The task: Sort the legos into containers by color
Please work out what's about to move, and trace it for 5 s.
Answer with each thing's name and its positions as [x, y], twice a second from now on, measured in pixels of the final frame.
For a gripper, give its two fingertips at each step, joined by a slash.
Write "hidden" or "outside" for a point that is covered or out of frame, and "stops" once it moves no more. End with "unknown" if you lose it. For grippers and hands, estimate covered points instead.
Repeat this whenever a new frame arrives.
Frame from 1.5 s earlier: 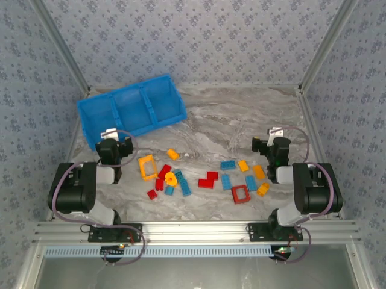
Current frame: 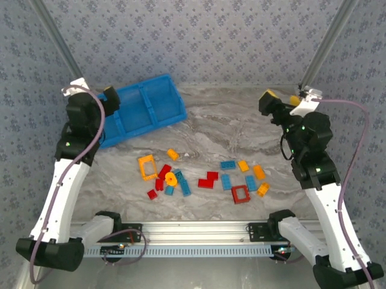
blue three-compartment bin: [132, 111] [132, 111] [132, 111] [138, 111] [153, 113] [177, 116] [194, 113] stops
robot's left gripper: [84, 101]/[108, 90] [97, 118]/[112, 110] [107, 118]/[118, 113] [114, 115]/[118, 114] [136, 114]/[140, 114] [160, 115]/[164, 115] [176, 111]/[180, 110] [177, 112]/[180, 111] [156, 110]/[167, 107] [151, 165]/[158, 162] [154, 166]/[158, 164]
robot's right gripper: [267, 91]/[289, 98] [194, 132]/[214, 126] [175, 141]/[193, 132] [176, 141]/[194, 132] [187, 139]/[206, 132] [200, 142]/[220, 136] [206, 144]/[226, 139] [213, 146]/[235, 142] [212, 149]/[233, 144] [182, 180]/[200, 165] [180, 178]/[198, 165]

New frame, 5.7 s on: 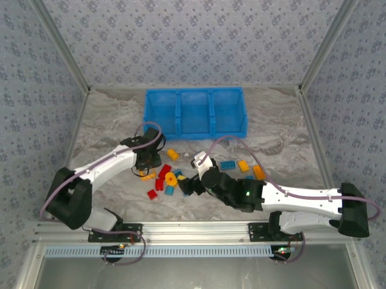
yellow window frame lego: [147, 167] [143, 166] [159, 111] [161, 110] [163, 109] [161, 112] [158, 113] stops
red window frame lego: hidden hidden hidden hidden [241, 194] [241, 194] [241, 194] [241, 194] [241, 194] [239, 185] [236, 162]
robot's left gripper: [147, 165]/[154, 163] [150, 166]/[150, 166] [166, 111]/[166, 111] [165, 106]/[165, 105] [171, 109]/[171, 109] [167, 110]/[167, 110] [163, 116]/[163, 115] [162, 112]/[168, 113] [168, 128]/[186, 129] [178, 187]/[194, 194] [180, 187]/[196, 193]
robot's right gripper: [181, 176]/[199, 164] [181, 175]/[200, 163] [174, 154]/[196, 142] [152, 133]/[176, 123] [155, 133]/[179, 126] [157, 133]/[182, 126] [159, 132]/[183, 125] [175, 137]/[199, 132] [222, 166]/[240, 165] [233, 191]/[244, 191] [235, 194]/[239, 194]

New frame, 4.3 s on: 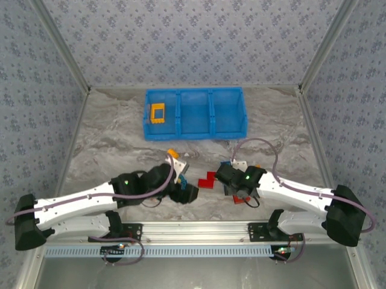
red window frame lego: [241, 194] [237, 171] [234, 148] [230, 124] [231, 115] [231, 113] stops
robot's left gripper: [180, 181]/[196, 188] [180, 187]/[195, 193] [183, 182]/[200, 188] [192, 138]/[209, 138] [196, 126]/[212, 125] [198, 129]/[213, 128] [200, 144]/[216, 143] [211, 142]/[229, 145] [186, 167]/[205, 166] [174, 190]/[192, 184] [181, 192]/[191, 189]
robot's right gripper: [231, 186]/[245, 186] [233, 194]/[241, 194] [233, 183]/[236, 183] [225, 122]/[227, 122] [225, 112]/[227, 112] [226, 110]/[228, 109] [224, 108]/[228, 108] [224, 106]/[230, 105] [222, 123]/[234, 122] [212, 177]/[226, 170] [213, 177]/[228, 170]

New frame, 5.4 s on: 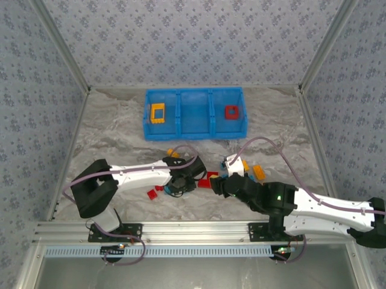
long teal lego brick: [184, 187] hidden hidden hidden hidden [203, 127] stops
long red lego brick: [206, 184] [206, 184] [206, 184] [206, 184] [206, 184] [206, 184] [206, 184] [206, 185] [214, 165] [226, 131] [226, 112]
robot's left gripper: [181, 189]/[187, 187] [188, 127]/[194, 126] [194, 123]/[199, 122] [191, 124]/[201, 122] [182, 137]/[195, 136] [151, 171]/[164, 170] [139, 174]/[153, 172] [141, 177]/[154, 174] [148, 177]/[161, 175] [177, 166]/[192, 167] [207, 143]/[225, 147]
robot's right gripper: [213, 176]/[228, 170] [208, 158]/[224, 152] [216, 147]/[233, 144] [226, 145]/[243, 145] [213, 170]/[229, 165] [197, 189]/[210, 176] [195, 187]/[203, 175] [199, 189]/[205, 178] [200, 186]/[203, 180] [225, 129]/[232, 127] [224, 104]/[229, 105]

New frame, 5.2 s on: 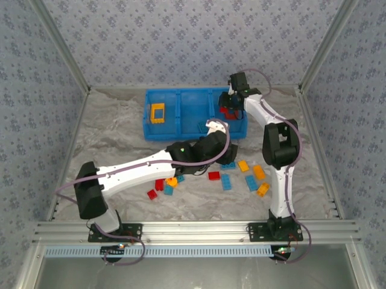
rounded yellow lego brick: hidden hidden [173, 154] hidden hidden hidden [162, 105] [168, 108] [169, 110] [170, 112] [170, 113]
robot's left gripper: [213, 142]/[231, 147] [210, 144]/[228, 149] [166, 143]/[182, 139] [164, 157]/[177, 150] [167, 159]/[174, 155] [160, 130]/[165, 127] [162, 103]/[168, 101] [165, 111]/[172, 108] [161, 111]/[170, 107] [169, 122]/[183, 122] [176, 181]/[189, 187]
robot's right gripper: [222, 102]/[227, 103] [219, 103]/[228, 105] [210, 113]/[223, 112] [190, 176]/[202, 166] [191, 174]/[203, 165] [174, 162]/[188, 152] [139, 147]/[153, 136] [144, 145]/[158, 134] [154, 141]/[170, 131] [212, 152]/[228, 149] [222, 184]/[237, 183]

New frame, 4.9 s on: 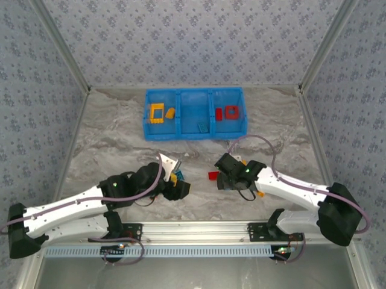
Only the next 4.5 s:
robot's left gripper: [176, 178]/[189, 184] [180, 182]/[193, 188] [178, 173]/[192, 180] [175, 150]/[193, 154] [173, 152]/[191, 155] [166, 160]/[182, 160] [155, 179]/[169, 177] [158, 194]/[172, 194] [162, 195]/[174, 195] [163, 194]/[172, 195]
robot's right gripper: [222, 182]/[238, 181] [224, 185]/[234, 185] [224, 179]/[231, 178] [193, 129]/[199, 129] [191, 129]/[198, 129] [189, 123]/[200, 123] [197, 139]/[209, 136] [197, 182]/[208, 175] [195, 201]/[205, 192] [197, 199]/[207, 190]

